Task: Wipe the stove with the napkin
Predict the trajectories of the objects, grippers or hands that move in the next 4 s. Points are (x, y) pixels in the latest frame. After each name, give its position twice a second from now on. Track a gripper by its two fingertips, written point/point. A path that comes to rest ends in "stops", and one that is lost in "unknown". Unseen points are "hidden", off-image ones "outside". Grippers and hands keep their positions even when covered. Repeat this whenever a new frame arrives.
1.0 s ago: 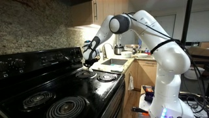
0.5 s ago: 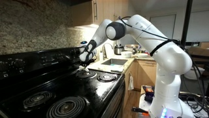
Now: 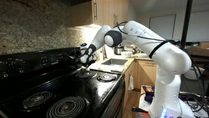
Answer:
white napkin: (85, 68) (83, 69) (80, 70) (74, 75) (71, 80) (75, 85) (81, 88) (83, 89) (84, 89)
gripper: (88, 68)/(88, 68) (86, 70)/(85, 70) (81, 71)/(81, 71) (73, 76)/(73, 76) (70, 81)/(69, 81) (74, 86)/(73, 86) (81, 90)/(80, 90) (88, 78)/(83, 81) (93, 66)/(84, 69)

